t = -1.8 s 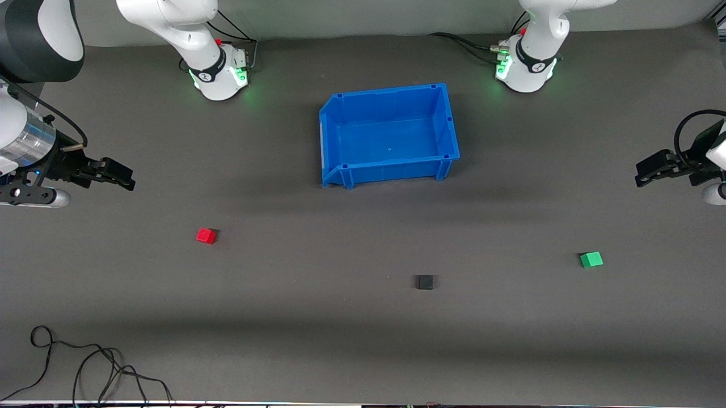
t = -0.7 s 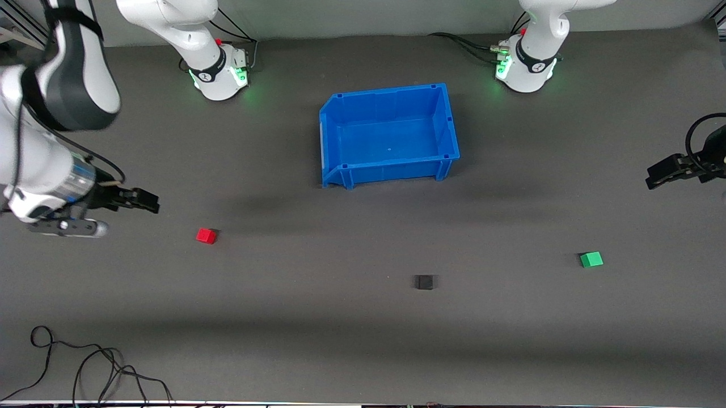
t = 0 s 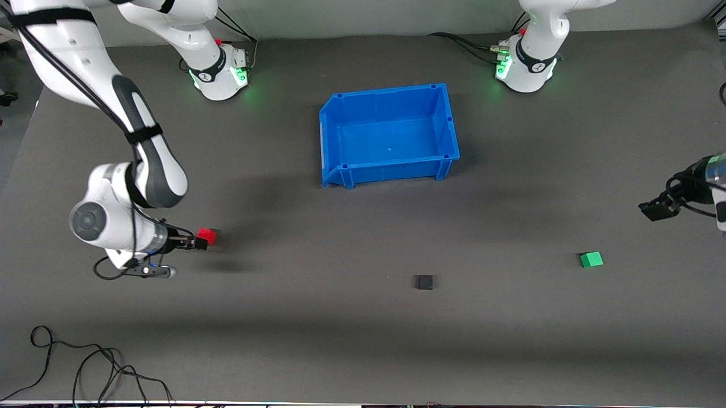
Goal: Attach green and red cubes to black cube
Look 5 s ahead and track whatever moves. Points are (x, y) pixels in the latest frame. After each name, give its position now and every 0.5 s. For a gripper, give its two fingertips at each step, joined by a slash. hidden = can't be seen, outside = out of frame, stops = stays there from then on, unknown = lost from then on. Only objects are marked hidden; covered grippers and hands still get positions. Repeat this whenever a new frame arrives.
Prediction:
red cube: (206, 236) (206, 236) (204, 235) (205, 241) (209, 248) (250, 259) (291, 269) (328, 278) (363, 283) (389, 282) (397, 280)
green cube: (591, 260) (591, 260) (591, 260) (591, 260) (591, 260) (588, 260) (585, 261) (553, 266) (513, 269) (469, 269) (455, 283)
robot's left gripper: (637, 208)/(668, 180) (647, 245)/(654, 209) (631, 272)/(625, 237) (618, 276)/(606, 245) (606, 277)/(595, 247) (597, 271)/(589, 245) (589, 265)/(586, 254) (561, 273)/(559, 261) (515, 277)/(514, 265) (472, 278)/(473, 266) (458, 293)/(459, 281)
robot's right gripper: (175, 243)/(204, 246) (184, 235)/(209, 242) (195, 235)/(206, 238) (190, 243)/(201, 249) (200, 246)/(210, 253) (238, 254)/(244, 265) (288, 264)/(291, 277) (330, 277)/(331, 291) (366, 278)/(365, 292) (387, 277)/(386, 290) (395, 276)/(394, 289)

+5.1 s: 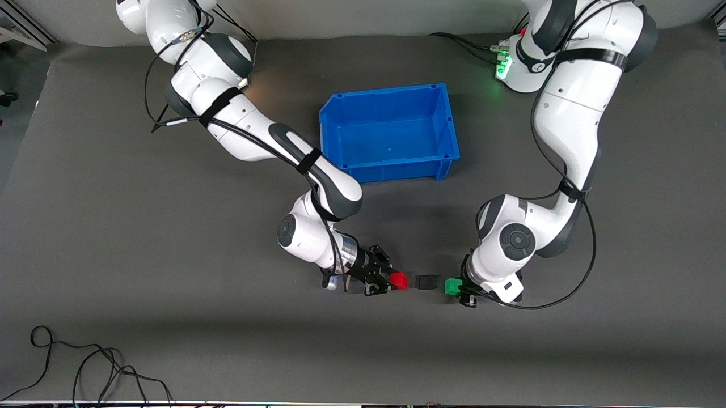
green cube: (453, 287) (445, 287) (440, 285) (435, 283) (430, 281) (425, 278) (420, 276) (422, 278) (425, 285) stops
black cube: (424, 282) (424, 282) (424, 282) (421, 281) (417, 279) (412, 277) (409, 274) (410, 276) (412, 282) stops
robot's left gripper: (457, 295)/(457, 284) (448, 296)/(449, 284) (443, 295)/(444, 280) (435, 297)/(438, 270) (432, 291)/(432, 279) (421, 288)/(422, 276) (415, 285)/(417, 273) (418, 286)/(420, 274) (424, 294)/(425, 282) (420, 298)/(421, 286) (413, 296)/(415, 282)
robot's right gripper: (395, 275)/(394, 288) (395, 276)/(394, 288) (395, 276)/(394, 288) (395, 276)/(394, 288) (395, 276)/(394, 288) (395, 275)/(394, 289) (393, 268)/(390, 299) (375, 278)/(371, 310) (353, 276)/(349, 312) (347, 271)/(344, 306) (323, 266)/(320, 300)

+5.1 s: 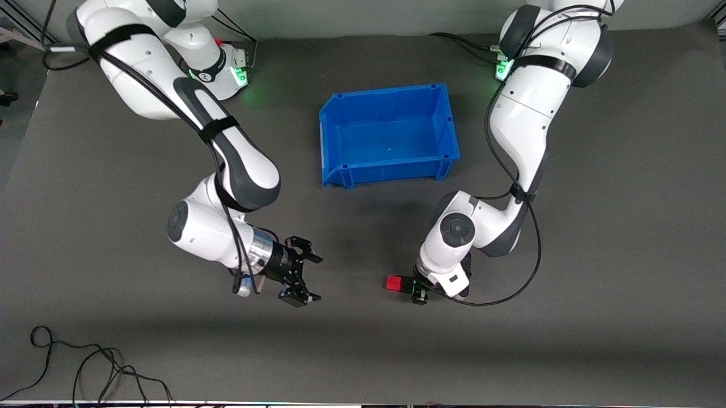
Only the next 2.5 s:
robot's left gripper: (413, 298)/(415, 279) (433, 305)/(438, 274) (510, 289)/(523, 254) (614, 243)/(641, 214) (663, 204)/(699, 180) (647, 193)/(691, 178)
robot's right gripper: (318, 263)/(316, 297) (250, 243)/(253, 272) (154, 221)/(173, 240) (107, 210)/(142, 220) (98, 196)/(137, 201) (86, 184)/(127, 188)

